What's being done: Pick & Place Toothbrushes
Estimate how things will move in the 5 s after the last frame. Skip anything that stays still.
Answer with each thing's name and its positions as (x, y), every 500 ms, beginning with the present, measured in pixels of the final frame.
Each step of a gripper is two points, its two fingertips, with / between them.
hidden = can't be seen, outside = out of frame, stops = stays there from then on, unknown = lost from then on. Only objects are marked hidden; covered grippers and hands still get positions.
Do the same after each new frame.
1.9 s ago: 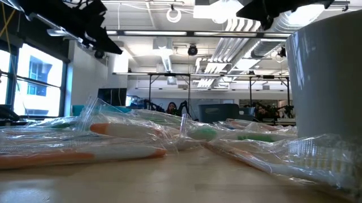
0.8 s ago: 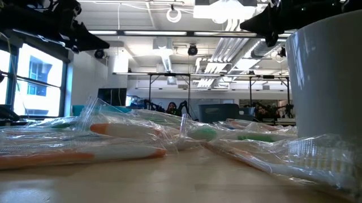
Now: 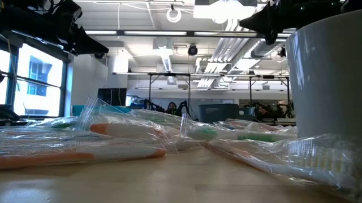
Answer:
robot's right gripper: (239, 24)/(239, 24) (231, 34)/(231, 34) (227, 46)/(227, 46) (220, 48)/(220, 48) (236, 74)/(236, 74) (243, 79)/(243, 79) (221, 67)/(221, 67) (194, 69)/(194, 69) (178, 90)/(179, 90) (176, 99)/(180, 99) (177, 117)/(181, 116)

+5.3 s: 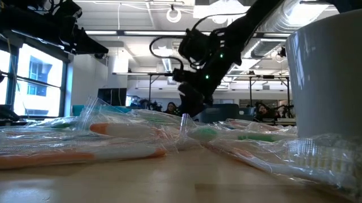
wrapped green toothbrush: hidden hidden hidden hidden hidden (192, 39) (177, 54) (161, 50) (158, 39) (156, 35) (155, 34)
robot's left gripper: (108, 51)/(108, 51) (108, 52)/(108, 52) (108, 52)/(108, 52) (108, 52)/(108, 52) (108, 52)/(108, 52) (108, 52)/(108, 52) (108, 52)/(108, 52) (108, 52)/(108, 52) (110, 45)/(111, 44) (118, 34)/(118, 29) (127, 30)/(127, 24)
robot's right gripper: (179, 123)/(183, 122) (179, 131)/(183, 130) (180, 131)/(181, 131) (177, 109)/(177, 109) (188, 42)/(188, 42) (205, 41)/(205, 41) (183, 64)/(183, 64) (170, 51)/(170, 51) (167, 43)/(167, 43) (165, 42)/(165, 42) (164, 41)/(164, 42)

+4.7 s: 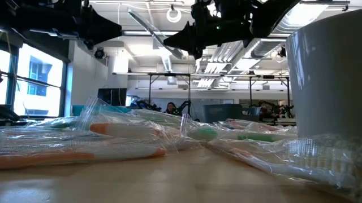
wrapped green toothbrush: (155, 34) (155, 34) (155, 34) (155, 34) (155, 34) (154, 33) (154, 33) (154, 33) (154, 33) (152, 35) (140, 39)
robot's left gripper: (122, 33)/(122, 28) (130, 28)/(129, 22) (136, 27)/(136, 20) (138, 26)/(138, 19) (142, 27)/(142, 20) (142, 26)/(142, 20) (142, 25)/(141, 18) (141, 20)/(141, 17) stops
robot's right gripper: (164, 42)/(164, 42) (164, 41)/(164, 41) (164, 41)/(164, 41) (164, 41)/(164, 41) (164, 41)/(164, 41) (163, 40)/(164, 40) (163, 40)/(163, 40) (164, 41)/(164, 41) (164, 42)/(164, 42) (164, 37)/(165, 41) (184, 27)/(185, 33)

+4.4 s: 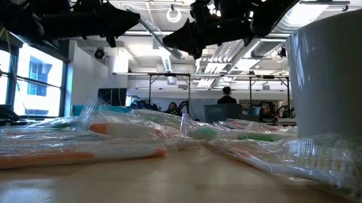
wrapped green toothbrush: (154, 34) (143, 38) (131, 42) (119, 46) (119, 52) (115, 62) (103, 76) (100, 84) (97, 89) (99, 89) (101, 89)
robot's left gripper: (141, 20)/(141, 17) (141, 19)/(141, 17) (127, 25)/(127, 23) (109, 30)/(110, 28) (110, 36)/(111, 35) (107, 41)/(109, 39) (95, 59)/(98, 57) (93, 68)/(95, 66) (94, 79)/(97, 78) (93, 81)/(97, 80) (92, 76)/(102, 73)
robot's right gripper: (163, 39)/(164, 42) (179, 28)/(179, 35) (197, 32)/(198, 36) (202, 45)/(204, 47) (211, 42)/(211, 42) (232, 39)/(232, 39) (235, 43)/(235, 43) stops

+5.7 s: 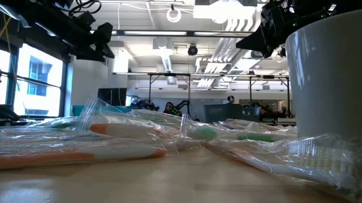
robot's left gripper: (106, 59)/(114, 56) (107, 59)/(116, 56) (109, 59)/(117, 57) (115, 58)/(117, 57) (111, 53)/(111, 52) (111, 51)/(111, 51) (112, 51)/(112, 51) (109, 56)/(109, 56) stops
robot's right gripper: (236, 46)/(236, 46) (236, 46)/(236, 46) (236, 46)/(236, 46) (235, 45)/(235, 45) (233, 36)/(233, 36) (225, 49)/(225, 49) (240, 75)/(240, 75) (233, 70)/(233, 70) (233, 69)/(234, 73) (239, 87)/(242, 92) (241, 104)/(244, 108)

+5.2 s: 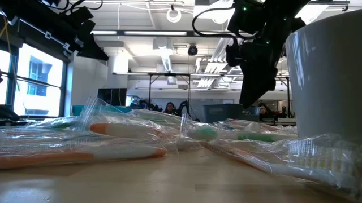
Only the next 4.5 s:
wrapped pink toothbrush: (258, 126) (258, 126) (259, 127) (259, 126) (257, 112) (248, 75) (230, 56) (219, 50) (220, 67) (222, 86)
wrapped orange toothbrush: (279, 130) (279, 130) (279, 130) (279, 128) (278, 119) (279, 103) hidden hidden hidden hidden
robot's right gripper: (242, 104)/(244, 108) (247, 117)/(249, 119) (247, 128)/(250, 128) (249, 128)/(249, 128) (240, 109)/(240, 109) (220, 57)/(220, 58) (211, 35)/(212, 36) (215, 32)/(215, 32) (216, 55)/(217, 55) (220, 73)/(221, 73)

